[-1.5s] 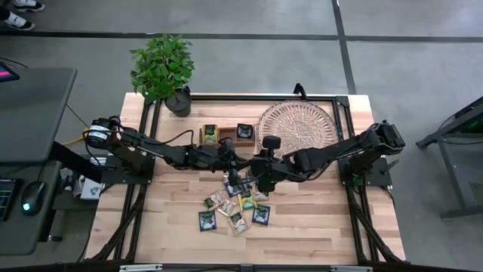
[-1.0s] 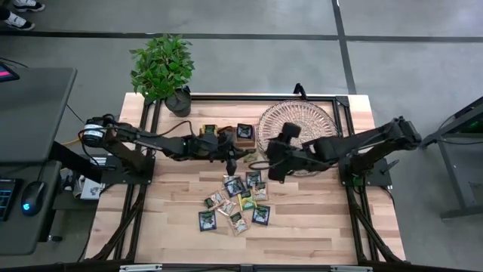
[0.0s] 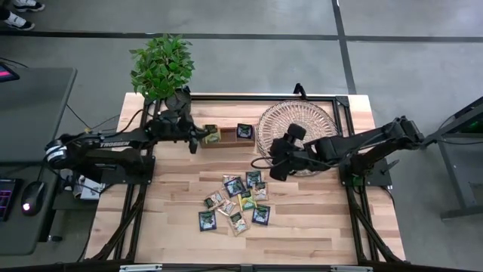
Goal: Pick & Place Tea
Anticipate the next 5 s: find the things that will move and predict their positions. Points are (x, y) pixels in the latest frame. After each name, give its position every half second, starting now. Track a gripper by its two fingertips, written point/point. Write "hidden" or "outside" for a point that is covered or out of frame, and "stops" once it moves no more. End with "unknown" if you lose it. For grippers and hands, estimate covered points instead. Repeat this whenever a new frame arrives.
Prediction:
robot's left gripper: (210, 132)/(210, 132) (206, 128)/(206, 128) (208, 130)/(208, 130) (206, 125)/(208, 129) (208, 128)/(209, 131) (215, 146)/(215, 146) (217, 169)/(217, 169) (225, 178)/(225, 178) (239, 192)/(239, 192) (239, 196)/(239, 196) (238, 197)/(238, 197)
robot's right gripper: (269, 152)/(274, 141) (266, 149)/(272, 139) (266, 147)/(272, 137) (266, 147)/(271, 137) (266, 153)/(270, 143) (257, 172)/(260, 162) (255, 182)/(256, 173) (256, 195)/(256, 194) (253, 207)/(253, 207) (251, 209)/(251, 209) (252, 212)/(252, 212)

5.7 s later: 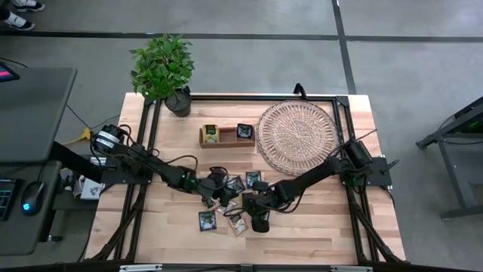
yellow-green tea packet: hidden hidden hidden hidden (248, 199) (235, 183) (218, 153) (211, 138) stops
robot's left gripper: (236, 192)/(239, 195) (242, 197)/(247, 201) (248, 198)/(251, 202) (249, 200)/(249, 200) (249, 197)/(249, 197) (238, 175)/(238, 175) (220, 149)/(220, 149) (213, 132)/(213, 132) stops
robot's right gripper: (252, 213)/(252, 213) (251, 213)/(251, 213) (251, 214)/(251, 214) (251, 214)/(251, 214) (255, 204)/(255, 204) (268, 183)/(268, 183) (267, 178)/(267, 178) (261, 174)/(261, 174) (258, 170)/(258, 170) stops

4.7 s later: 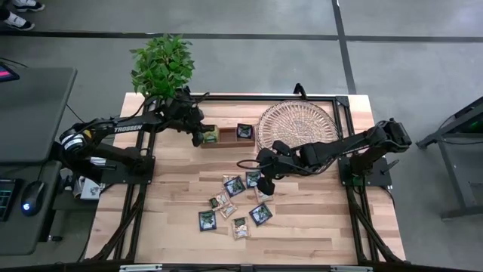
robot's left gripper: (210, 129)/(210, 129) (210, 129)/(210, 130) (209, 127)/(211, 132) (207, 126)/(210, 131) (210, 120)/(213, 125) (220, 144)/(222, 150) (222, 170)/(224, 175) (231, 189)/(231, 189) stops
robot's right gripper: (257, 168)/(258, 168) (257, 168)/(257, 167) (257, 168)/(257, 167) (257, 168)/(258, 167) (259, 168)/(259, 168) (259, 170)/(259, 169) (253, 175)/(253, 175) (250, 178)/(251, 177) (247, 177)/(249, 173) (245, 181)/(248, 178) (242, 180)/(245, 176)

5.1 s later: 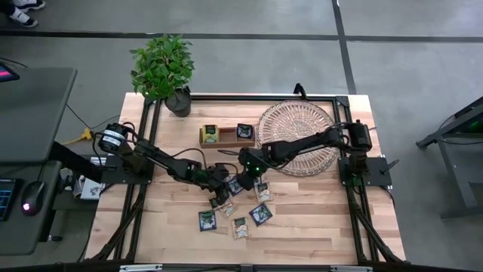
dark blue tea packet: (235, 186) (235, 186) (235, 186) (236, 186) (236, 186) (236, 187) (239, 171) (242, 151) (244, 131) hidden hidden
robot's right gripper: (242, 180)/(245, 176) (241, 183)/(247, 176) (238, 188)/(243, 181) (241, 185)/(243, 183) (242, 185)/(242, 185) (244, 185)/(244, 185) (253, 168)/(253, 168) (269, 139)/(269, 139) (257, 126)/(257, 126) (249, 125)/(249, 125) (250, 126)/(250, 126)

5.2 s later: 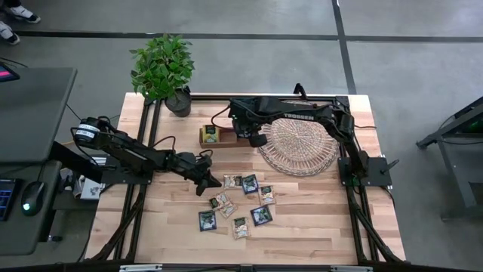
robot's left gripper: (222, 186)/(222, 186) (222, 186)/(222, 186) (222, 186)/(222, 186) (222, 186)/(222, 186) (222, 185)/(222, 185) (222, 185)/(222, 185) (234, 184)/(234, 184) (242, 177)/(242, 177) (243, 175)/(243, 175) (249, 176)/(249, 176) (249, 175)/(249, 175)
robot's right gripper: (250, 126)/(250, 126) (250, 128)/(249, 125) (252, 136)/(252, 132) (248, 142)/(248, 138) (253, 163)/(253, 158) (261, 173)/(260, 169) (261, 177)/(261, 177) (258, 184)/(258, 184) (253, 189)/(253, 189) stops

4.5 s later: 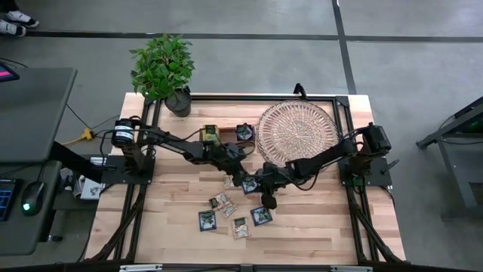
dark blue tea packet: (250, 184) (250, 184) (249, 185) (249, 186) (249, 187) (249, 187) (249, 187) (252, 184) (254, 178) (258, 173) (260, 170)
robot's left gripper: (249, 176)/(249, 176) (249, 175)/(249, 175) (247, 175)/(247, 175) (241, 176)/(244, 180) (243, 184)/(246, 187) (243, 185)/(245, 187) (244, 185)/(244, 185) (250, 181)/(250, 181) (251, 176)/(251, 176) (254, 172)/(254, 172) (260, 169)/(260, 169)
robot's right gripper: (254, 192)/(254, 192) (254, 191)/(254, 191) (255, 194)/(255, 194) (256, 194)/(256, 194) (256, 194)/(256, 194) (256, 195)/(256, 195) (255, 193)/(255, 193) (259, 187)/(259, 187) (265, 175)/(265, 172) (264, 172)/(265, 164) (265, 173)/(266, 165)

